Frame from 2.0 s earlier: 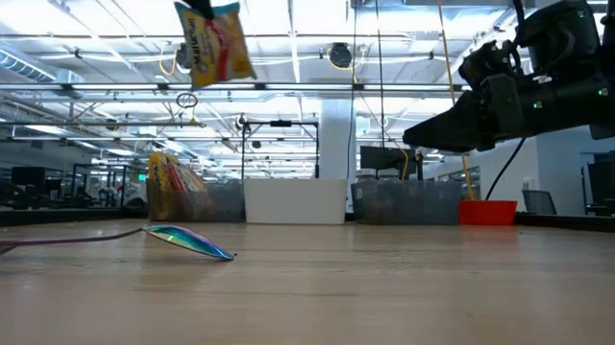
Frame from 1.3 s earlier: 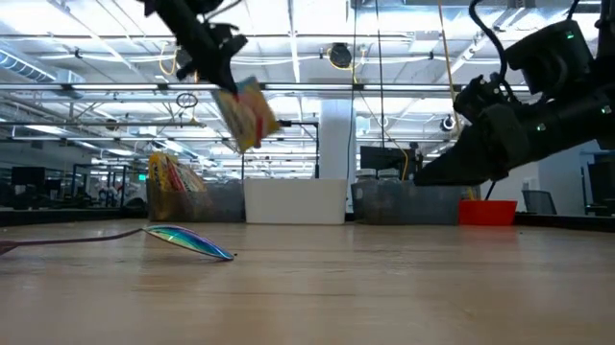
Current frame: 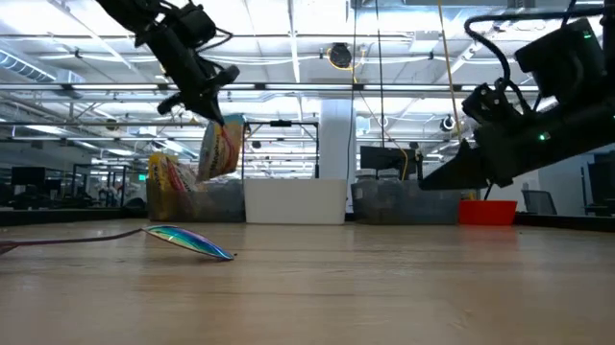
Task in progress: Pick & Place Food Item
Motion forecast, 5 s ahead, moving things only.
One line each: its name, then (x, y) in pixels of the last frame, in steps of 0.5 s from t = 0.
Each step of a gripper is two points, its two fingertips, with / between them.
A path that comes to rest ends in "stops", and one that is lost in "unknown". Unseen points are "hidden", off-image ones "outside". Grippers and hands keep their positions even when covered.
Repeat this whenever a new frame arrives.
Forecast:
yellow and blue ramen packet: (220, 148) (196, 128) (206, 133) (207, 137) (207, 155) (210, 161) (218, 168) (227, 169) (231, 172) (219, 163) (211, 166)
robot's left gripper: (223, 125)/(223, 125) (201, 106)/(201, 106) (211, 110)/(211, 110) (215, 114)/(215, 114) (206, 135)/(206, 135) (213, 130)/(213, 130) (220, 147)/(220, 147) (232, 149)/(232, 149) (228, 154)/(228, 154) (217, 142)/(217, 142) (204, 146)/(204, 146)

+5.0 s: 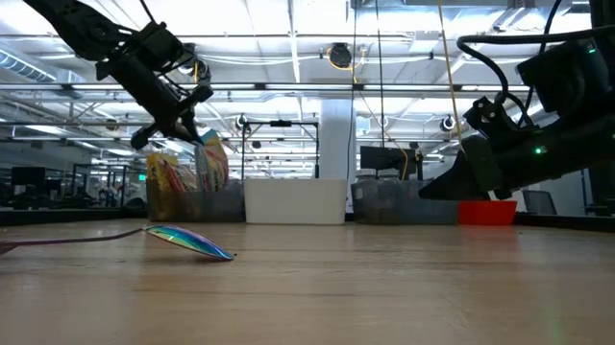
yellow and blue ramen packet: (211, 166) (209, 174) (210, 178) (224, 187) (233, 187) stops
robot's left gripper: (204, 146)/(204, 146) (203, 153)/(203, 153) (193, 156)/(194, 155) (187, 158)/(196, 153) (194, 105)/(204, 95) (192, 84)/(197, 70) (195, 84)/(196, 72) (209, 83)/(213, 68) (211, 80)/(215, 64) (211, 82)/(215, 66) (214, 89)/(215, 73)
robot's right gripper: (422, 197)/(428, 199) (422, 198)/(428, 199) (422, 198)/(428, 199) (421, 199)/(427, 200) (422, 201)/(427, 201) (420, 197)/(426, 198) (346, 131)/(358, 139) (319, 118)/(338, 127) (319, 106)/(337, 120) (314, 81)/(330, 92) (285, 102)/(296, 111)

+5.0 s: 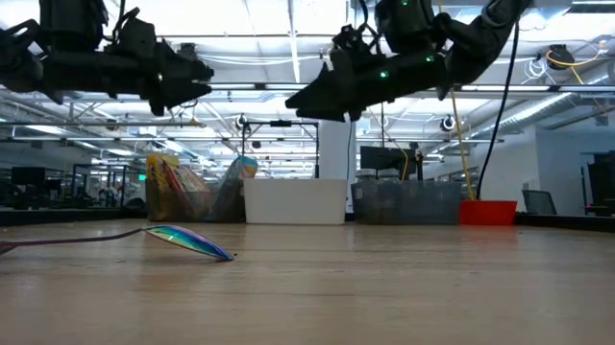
robot's left gripper: (214, 89)/(215, 73) (213, 47)/(200, 22) (207, 28)/(188, 3) (206, 24)/outside (206, 25)/outside (206, 25)/outside (206, 25)/outside (205, 19)/outside outside (205, 45)/(179, 15) (120, 63)/(82, 20)
robot's right gripper: (285, 102)/(296, 111) (286, 55)/(290, 78) (284, 28)/(292, 55) (284, 44)/(295, 62) (284, 44)/(295, 64) (284, 40)/(294, 62) (284, 46)/(294, 65) (284, 45)/(294, 65) (284, 48)/(294, 65) (284, 52)/(294, 69) (284, 52)/(294, 77)

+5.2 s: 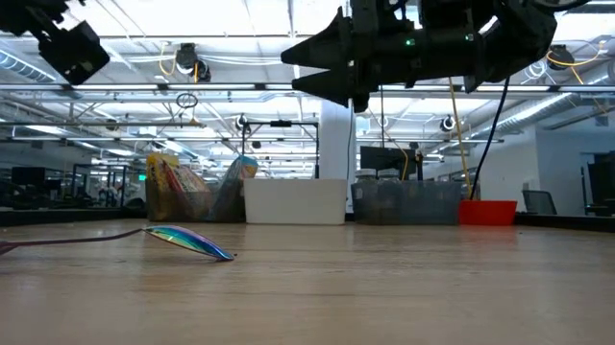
robot's left gripper: (99, 55)/(53, 4) (64, 31)/outside outside outside outside (59, 40)/outside outside (19, 112)/outside outside outside (22, 93)/outside
robot's right gripper: (282, 57)/(292, 82) (258, 61)/(266, 86) (251, 42)/(255, 70) (250, 40)/(254, 76) (250, 43)/(255, 79) (249, 32)/(253, 72) (249, 34)/(253, 70) (250, 42)/(255, 73) (249, 36)/(254, 69) stops

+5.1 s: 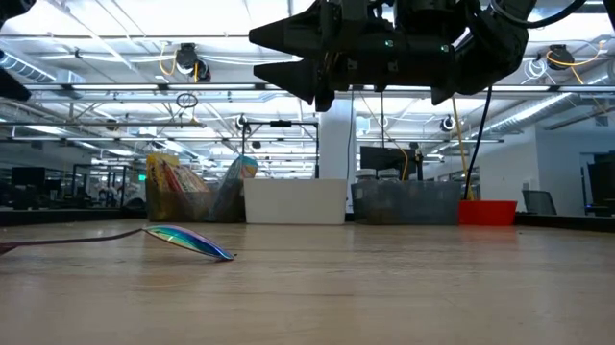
robot's left gripper: (30, 95)/outside (60, 90)/(34, 69) (12, 98)/outside outside outside outside outside outside outside (74, 81)/(52, 61) (149, 67)/(139, 47)
robot's right gripper: (249, 36)/(254, 69) (249, 35)/(254, 69) (249, 23)/(252, 63) (248, 33)/(254, 74) (248, 35)/(254, 75) (248, 36)/(254, 76) (248, 39)/(254, 77) (248, 46)/(255, 84) (248, 47)/(255, 84) (253, 97)/(264, 119) (233, 104)/(237, 124)

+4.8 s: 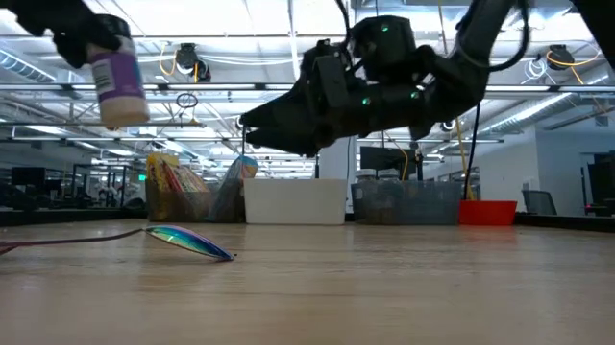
spice bottle with purple label: (116, 73) (153, 71) (186, 54) (218, 37) (220, 38) (217, 48) (218, 48) (219, 46) (224, 22) (229, 2) (229, 1)
robot's left gripper: (132, 66)/(119, 46) (171, 65)/(157, 46) (206, 46)/(190, 25) (230, 27)/(215, 1) (234, 29)/(218, 1) (230, 41)/(215, 15) (231, 40)/(215, 13) (233, 23)/outside (194, 29)/(176, 0) (211, 21)/outside (228, 26)/outside
robot's right gripper: (244, 114)/(248, 133) (221, 81)/(225, 107) (209, 71)/(220, 99) (205, 64)/(216, 94) (205, 63)/(217, 93) (206, 66)/(216, 91) (208, 73)/(215, 90) (210, 76)/(219, 92) (210, 47)/(219, 66) (210, 20)/(218, 41) (211, 14)/(218, 36)

